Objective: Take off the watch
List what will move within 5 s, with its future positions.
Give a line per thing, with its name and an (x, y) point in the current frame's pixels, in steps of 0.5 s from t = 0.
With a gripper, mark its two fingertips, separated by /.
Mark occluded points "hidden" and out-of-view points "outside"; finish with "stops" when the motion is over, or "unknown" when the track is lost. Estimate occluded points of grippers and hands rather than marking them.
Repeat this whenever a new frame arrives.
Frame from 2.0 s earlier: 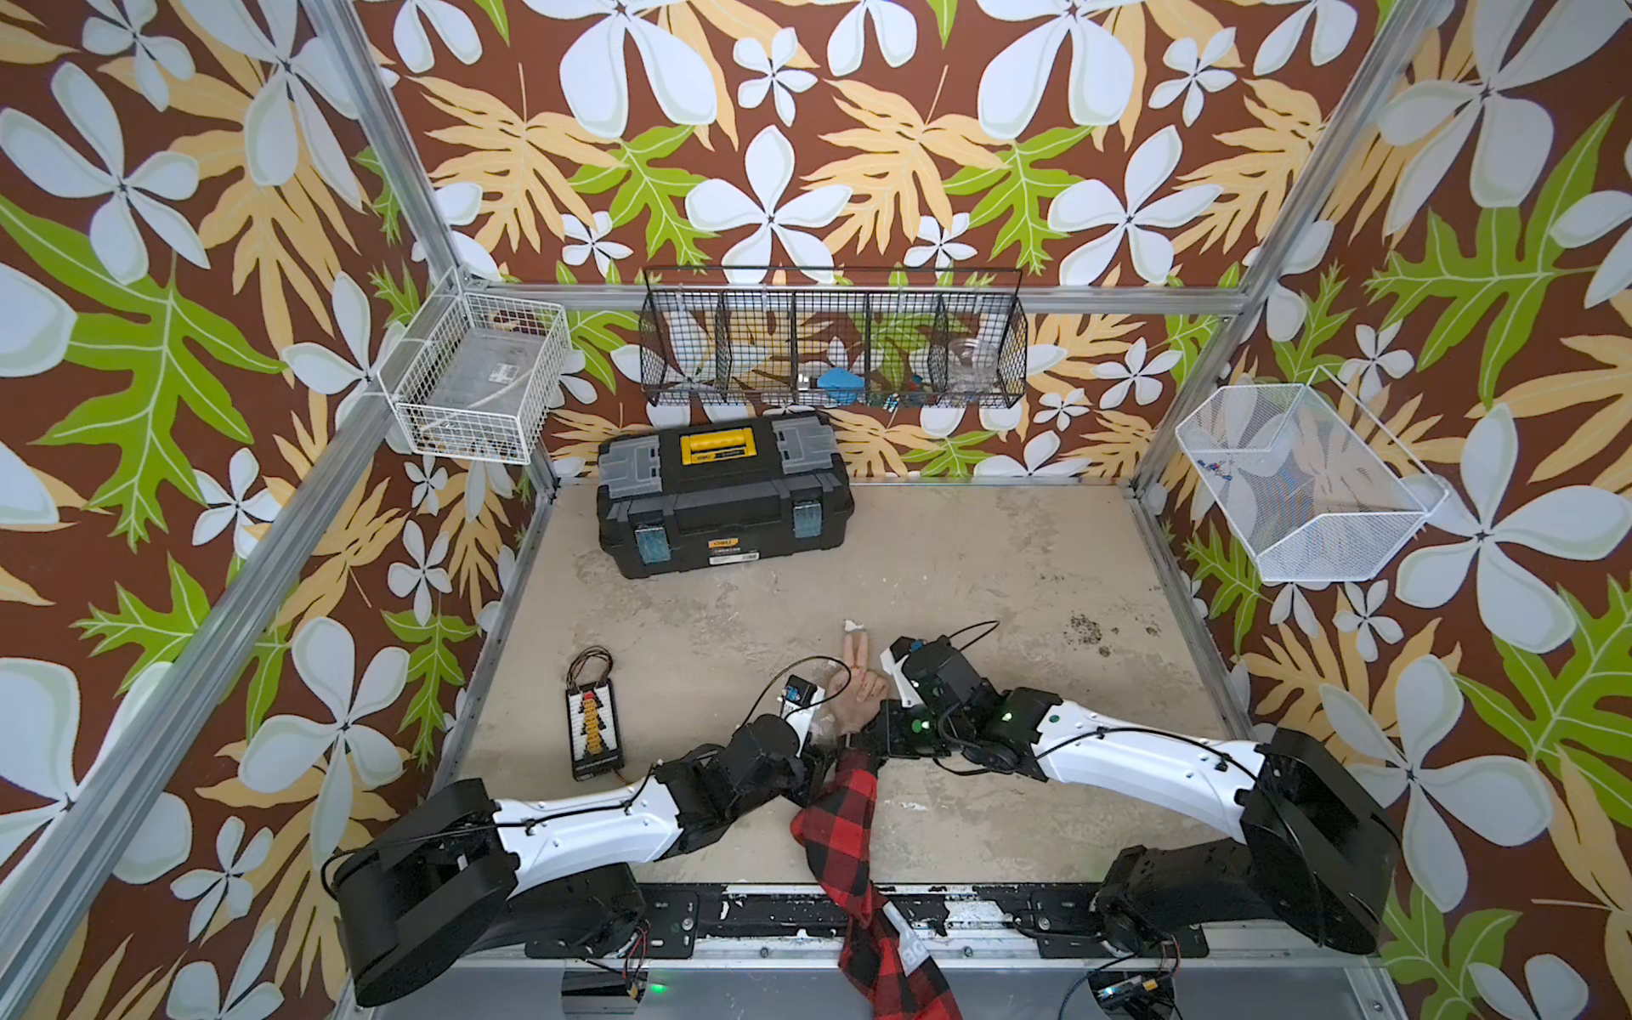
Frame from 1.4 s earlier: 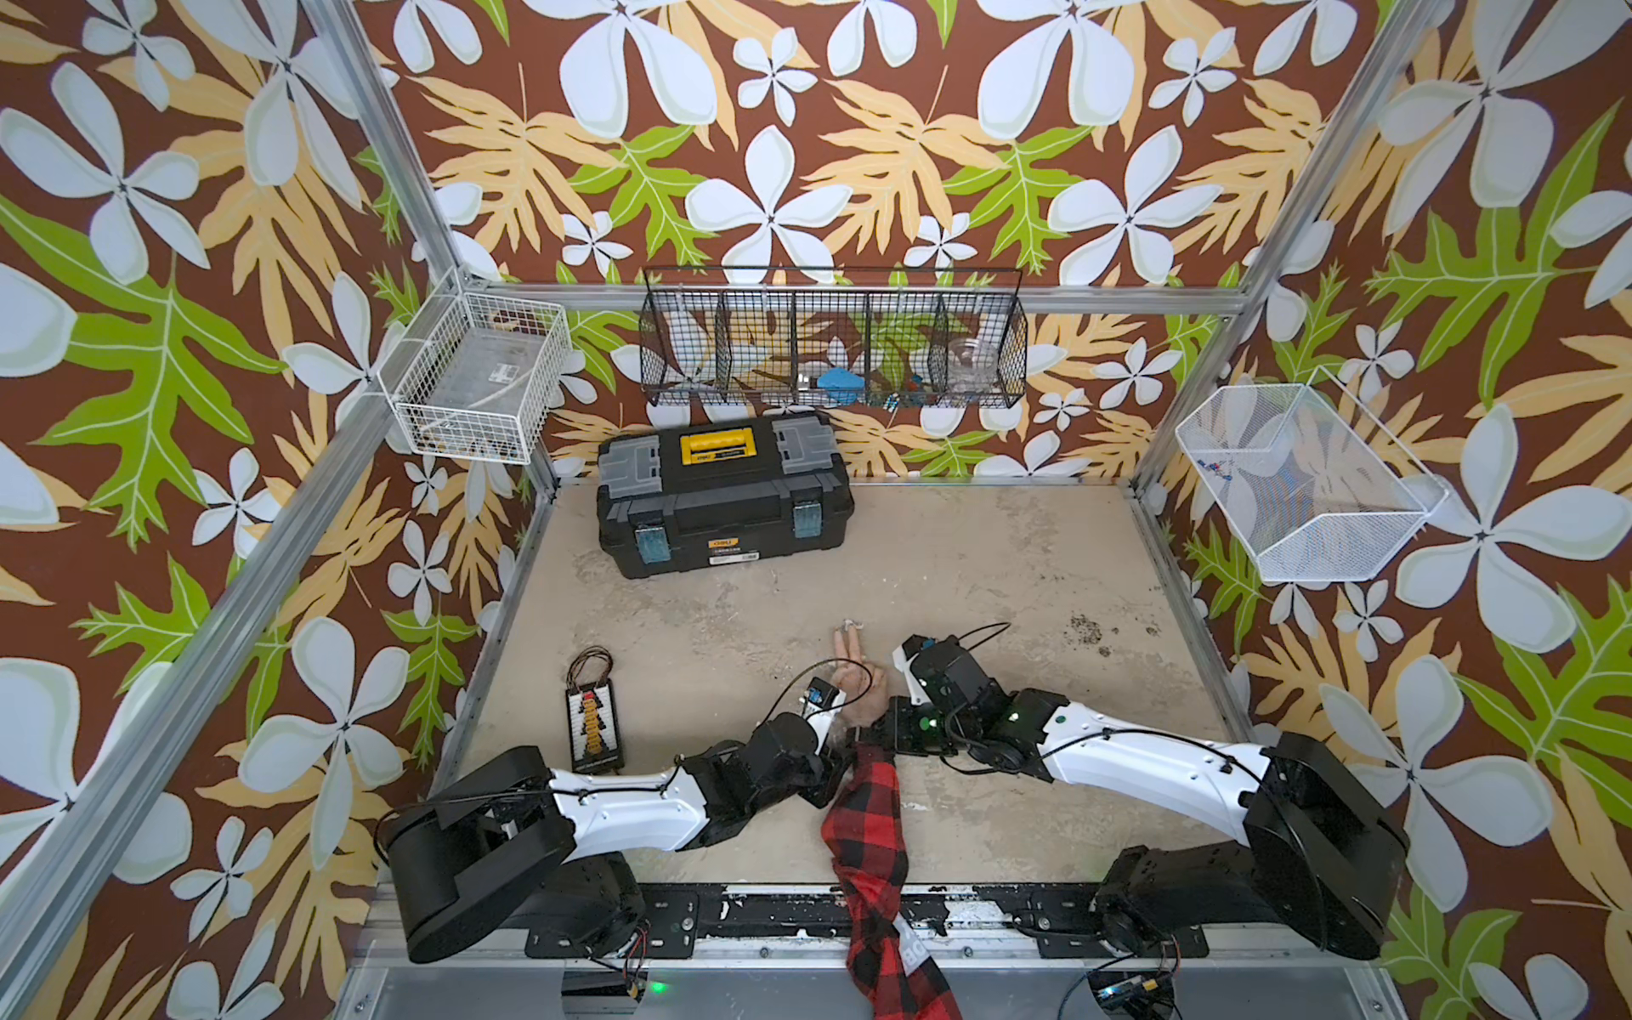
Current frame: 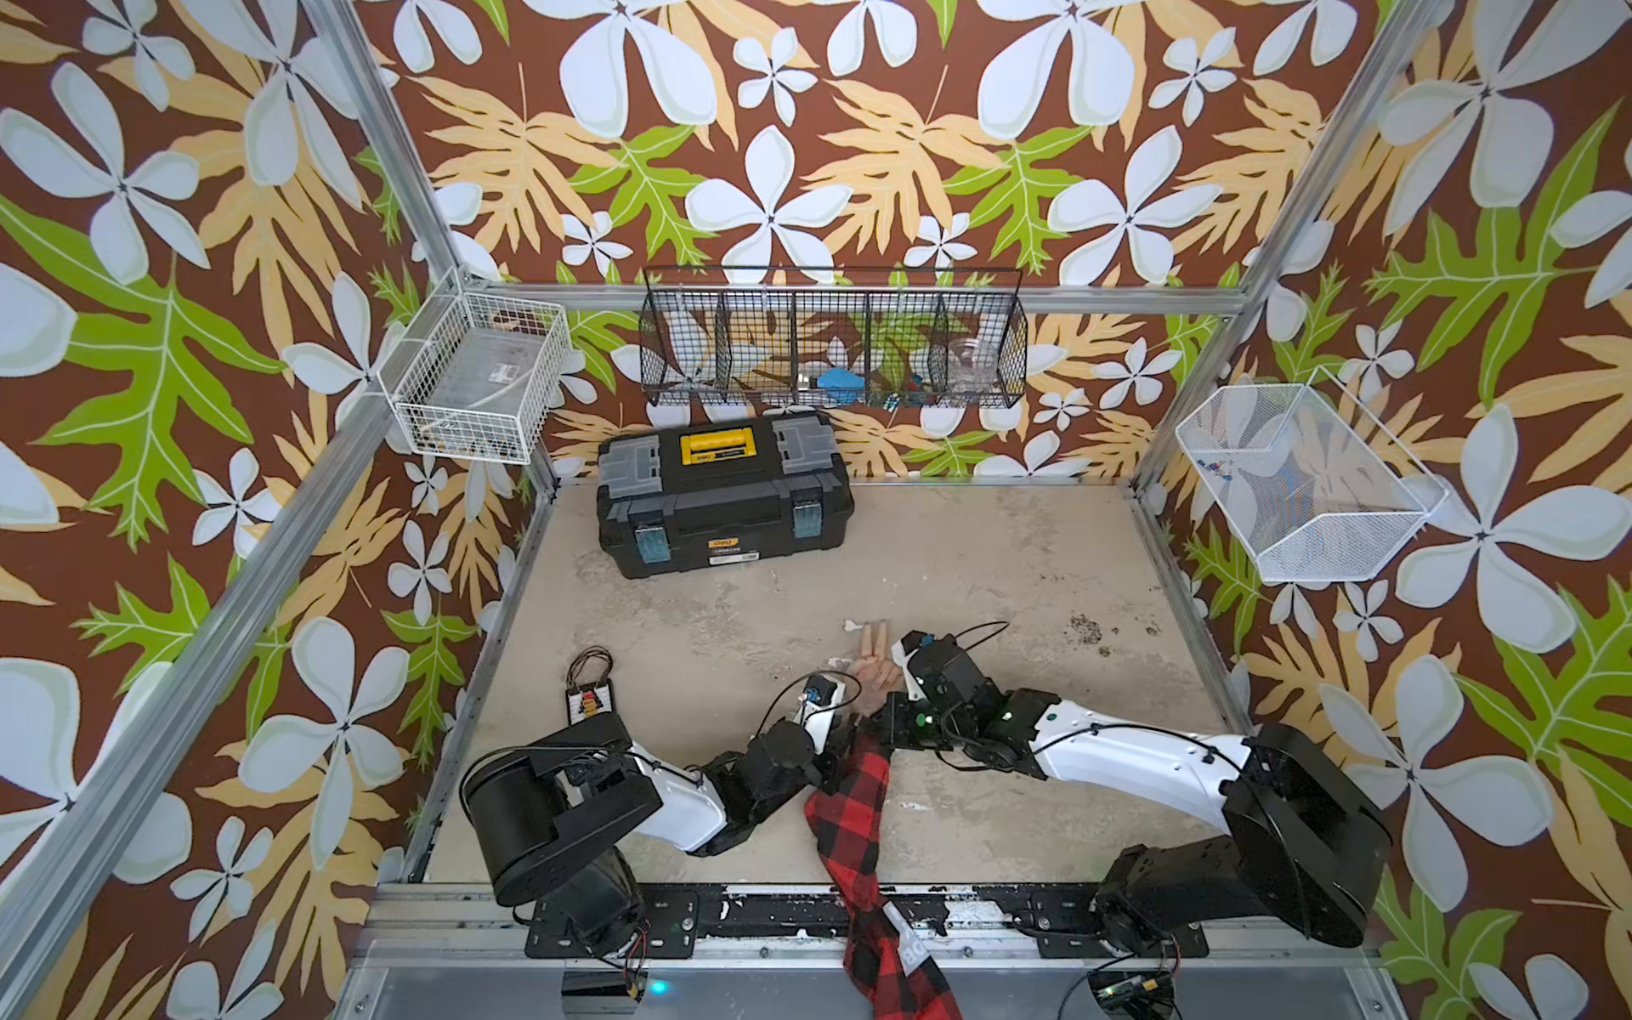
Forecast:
robot's right gripper: (869, 726)/(870, 726) (868, 722)/(877, 722) (857, 701)/(876, 690) (842, 729)/(857, 712) (841, 738)/(855, 719) (838, 743)/(854, 724) (839, 748)/(856, 723) (843, 742)/(853, 726) (851, 726)/(859, 714) (862, 721)/(870, 710) (870, 723)/(879, 712)

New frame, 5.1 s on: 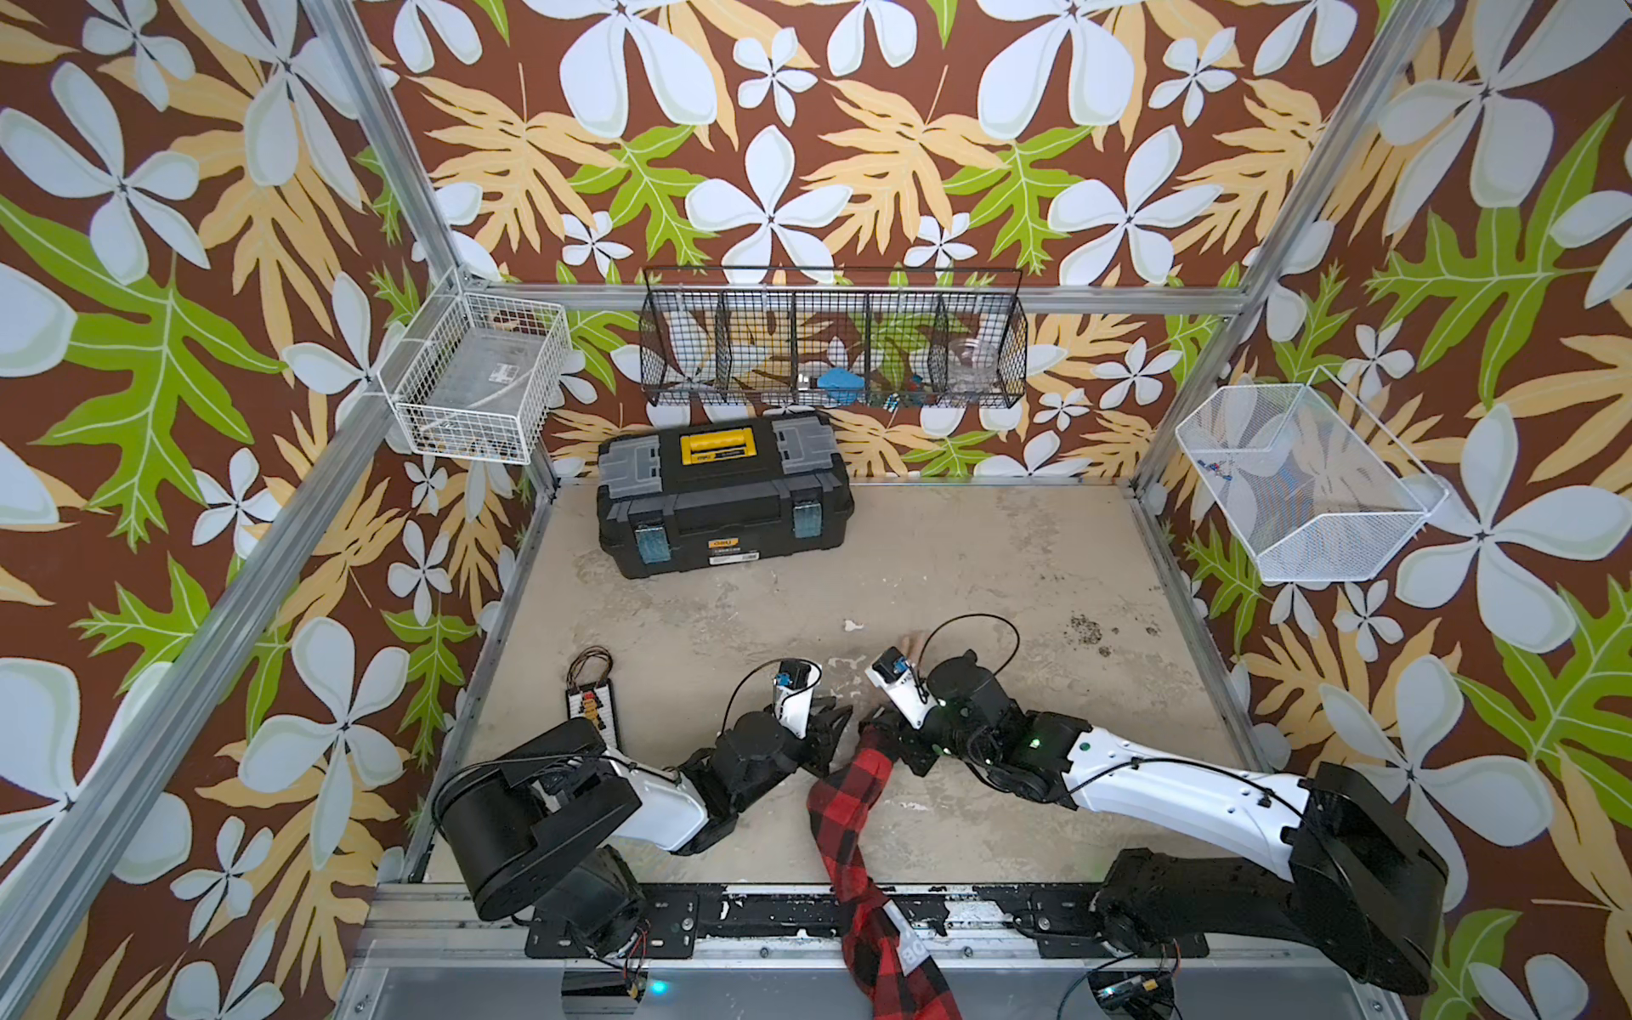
robot's left gripper: (836, 702)/(851, 710) (837, 694)/(855, 709) (838, 707)/(854, 726) (856, 706)/(870, 728) (864, 700)/(877, 722) (856, 711)/(870, 735) (871, 705)/(877, 715) (851, 705)/(853, 707) (824, 697)/(825, 699) (823, 692)/(832, 699) (816, 700)/(818, 701)
robot's right gripper: (872, 723)/(881, 712) (872, 728)/(880, 717) (873, 734)/(881, 722) (873, 735)/(881, 722) (875, 729)/(883, 717) (876, 729)/(884, 717) (874, 725)/(882, 714) (880, 726)/(888, 715) (888, 726)/(902, 711) (873, 701)/(907, 683) (863, 742)/(910, 729)

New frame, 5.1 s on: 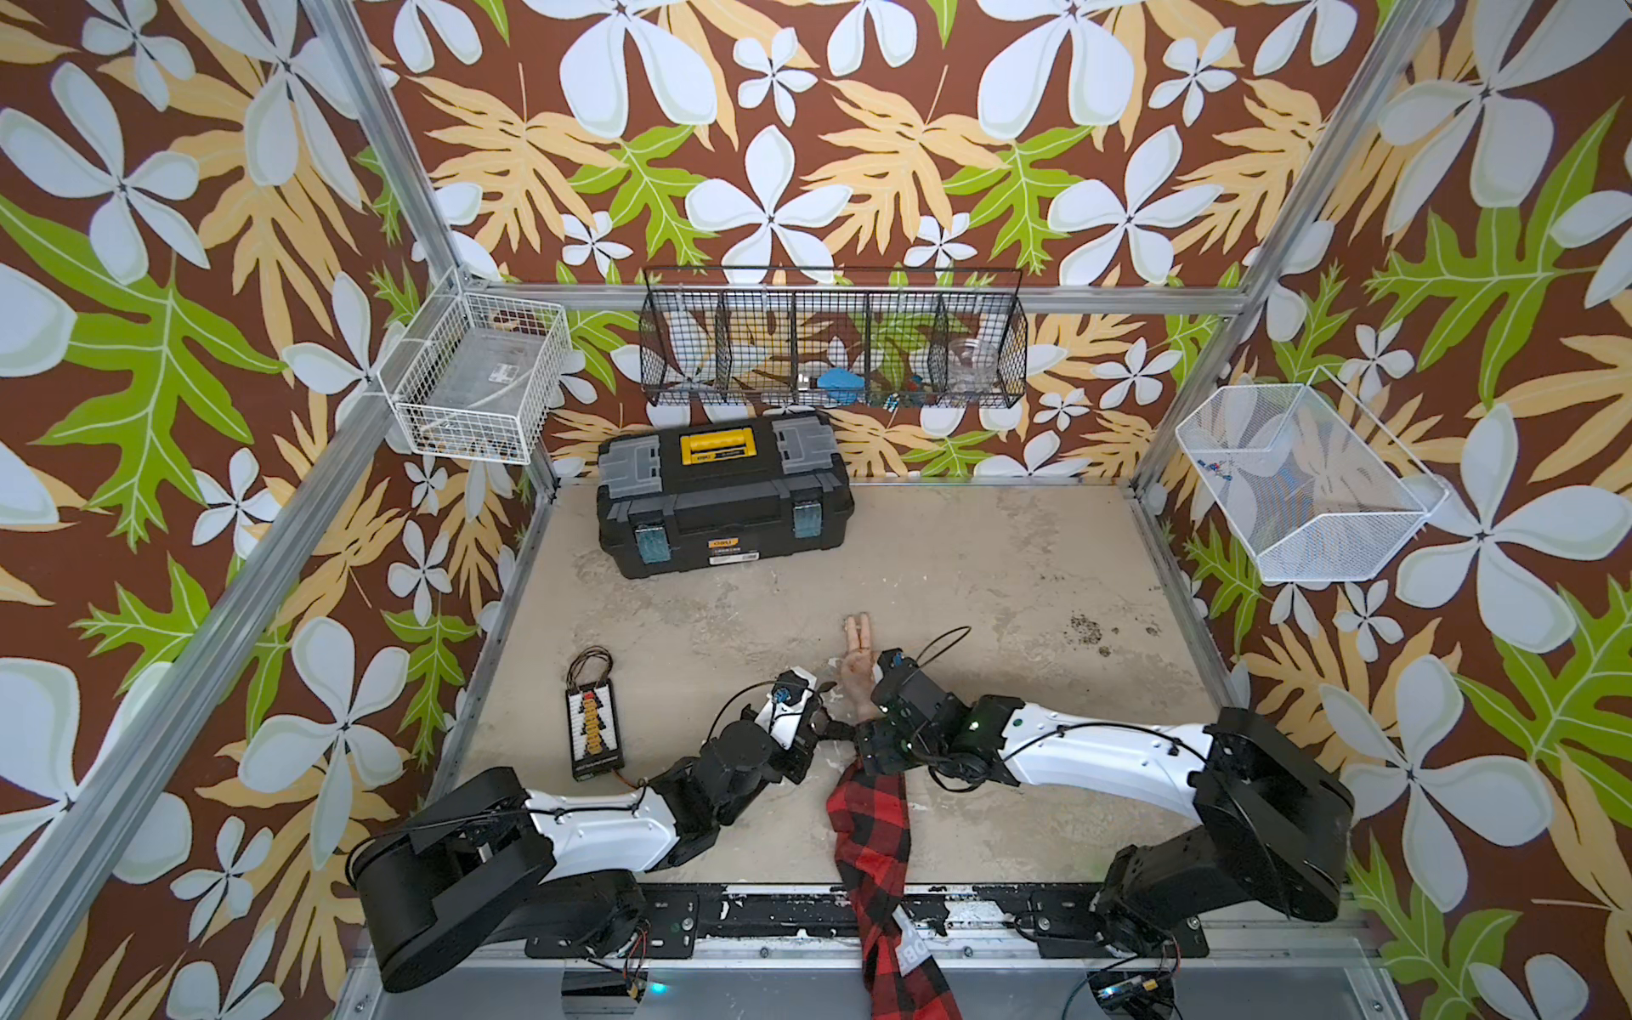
black wristwatch: (854, 729) (828, 721) (797, 699) (768, 688) (773, 670) stops
robot's left gripper: (812, 700)/(814, 702) (789, 688)/(791, 689) (772, 660)/(774, 660) (743, 670)/(745, 669) (736, 657)/(759, 655) (700, 619)/(759, 609) (628, 635)/(690, 619) (603, 648)/(666, 630) (609, 635)/(675, 625) stops
robot's right gripper: (857, 744)/(904, 732) (874, 739)/(905, 731) (876, 725)/(921, 715) (892, 691)/(938, 685) (910, 679)/(957, 673) (971, 639)/(1036, 639) (1018, 637)/(1086, 641) (1038, 629)/(1106, 637) (1050, 621)/(1117, 628) (1032, 622)/(1097, 622) (1032, 622)/(1096, 622)

